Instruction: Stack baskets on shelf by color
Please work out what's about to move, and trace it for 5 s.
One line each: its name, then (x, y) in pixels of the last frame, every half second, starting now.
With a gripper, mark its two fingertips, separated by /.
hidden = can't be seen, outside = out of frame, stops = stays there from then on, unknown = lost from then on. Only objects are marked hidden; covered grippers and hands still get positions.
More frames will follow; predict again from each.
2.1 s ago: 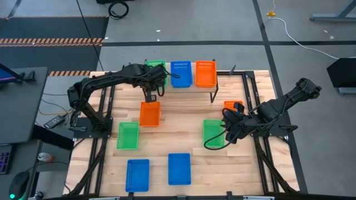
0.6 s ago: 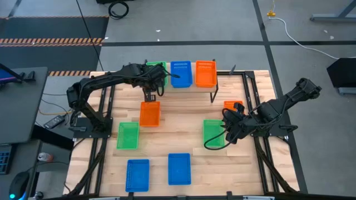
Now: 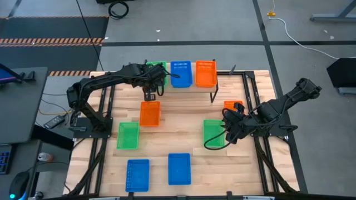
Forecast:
robot's left gripper: (153, 82)/(153, 87) (155, 83)/(155, 88) (157, 84)/(157, 88) (160, 84)/(159, 88) (160, 84)/(160, 89) (161, 84)/(160, 88) (161, 84)/(160, 88) (161, 80)/(160, 84) (150, 100)/(150, 106) (136, 128)/(136, 134) (129, 145)/(129, 151)

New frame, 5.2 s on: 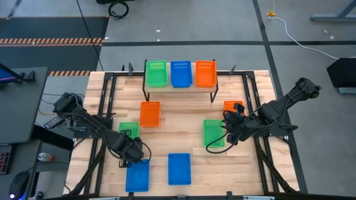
green plastic basket: (128, 136) (128, 123) (130, 109) (147, 87) (157, 73) (155, 68) (155, 69) (154, 71) stops
robot's left gripper: (128, 148)/(128, 154) (125, 142)/(125, 143) (134, 124)/(134, 124) (147, 102)/(147, 103) (155, 86)/(155, 87) (154, 80)/(154, 80) (155, 81)/(155, 82) (155, 77)/(156, 81) (158, 86)/(158, 89) (151, 118)/(151, 122) (151, 124)/(151, 128)
robot's right gripper: (221, 126)/(222, 122) (221, 126)/(222, 122) (221, 126)/(222, 122) (220, 123)/(221, 118) (209, 117)/(211, 112) (199, 108)/(200, 103) (200, 99)/(201, 94) (200, 102)/(202, 96) (201, 106)/(202, 100) stops

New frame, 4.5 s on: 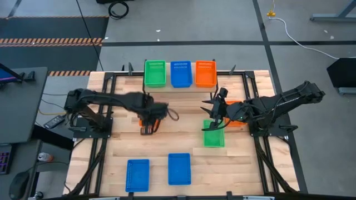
orange plastic basket: (150, 114) (150, 113) (151, 112) (151, 112) (152, 112) (152, 113) (162, 112) (173, 111) (173, 110) (175, 113) (177, 114)
robot's left gripper: (151, 118)/(151, 122) (151, 124)/(151, 128) (149, 126)/(149, 129) (153, 130)/(153, 130) (146, 122)/(146, 128) (149, 123)/(149, 128) (164, 128)/(164, 128) (170, 123)/(170, 123) (171, 124)/(171, 124) (170, 127)/(170, 127) (173, 128)/(173, 128)
robot's right gripper: (201, 107)/(202, 102) (200, 108)/(202, 103) (201, 108)/(202, 103) (201, 108)/(202, 103) (201, 111)/(202, 106) (201, 111)/(202, 106) (200, 113)/(201, 108) (188, 127)/(188, 122) (177, 131)/(177, 126) (177, 127)/(177, 123) (178, 128)/(178, 123)

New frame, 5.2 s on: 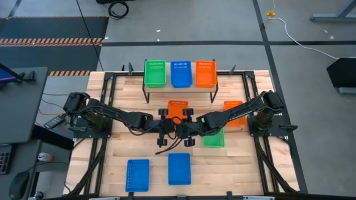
orange plastic basket: (177, 113) (180, 114) (183, 107) (191, 92) (204, 73) (206, 69) (206, 71) stops
robot's left gripper: (174, 128)/(174, 128) (179, 124)/(179, 129) (170, 119)/(171, 127) (164, 124)/(165, 131) (165, 129)/(165, 136) (165, 130)/(166, 137) (165, 130)/(166, 137) (165, 130)/(166, 137) (166, 129)/(166, 135) (168, 155)/(166, 162) (178, 152)/(177, 158)
robot's right gripper: (180, 127)/(180, 124) (184, 126)/(184, 126) (188, 123)/(188, 123) (196, 107)/(196, 106) (209, 86)/(209, 86) (209, 80)/(209, 79) (210, 80)/(210, 79) (211, 83)/(211, 78) (205, 106)/(205, 99) (202, 118)/(202, 111) (206, 126)/(206, 119)

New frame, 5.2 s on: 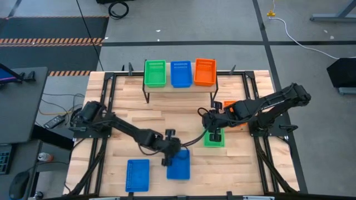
blue plastic basket: (179, 164) (177, 134) (177, 121) (177, 121) (177, 121) (178, 121) (177, 118) (178, 98) (180, 73) (180, 70) (180, 69)
robot's left gripper: (178, 145)/(178, 152) (177, 116)/(178, 122) (176, 106)/(178, 112) (170, 122)/(170, 129) (165, 130)/(166, 136) (162, 134)/(162, 141) stops
robot's right gripper: (206, 126)/(206, 120) (206, 126)/(206, 120) (200, 128)/(200, 121) (191, 133)/(191, 126) (181, 137)/(181, 130) (182, 135)/(182, 130) (182, 133)/(182, 132) (183, 113)/(183, 113) (186, 86)/(186, 86) (186, 82)/(186, 82) (186, 82)/(186, 81)

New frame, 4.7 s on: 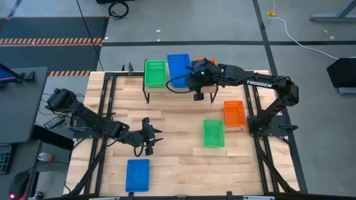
robot's left gripper: (162, 132)/(163, 139) (162, 134)/(163, 140) (162, 134)/(163, 140) (162, 134)/(163, 140) (162, 134)/(163, 140) (161, 137)/(162, 144) (163, 135)/(164, 142) (185, 137)/(184, 145) (207, 140)/(206, 147) (209, 147)/(207, 154) (209, 143)/(208, 149)
robot's right gripper: (185, 82)/(185, 82) (186, 81)/(186, 81) (186, 81)/(186, 80) (187, 82)/(187, 82) (187, 82)/(187, 80) (188, 83)/(189, 76) (207, 116)/(207, 109) (222, 132)/(223, 125) (230, 134)/(232, 128) (232, 131)/(234, 125) (232, 131)/(234, 125)

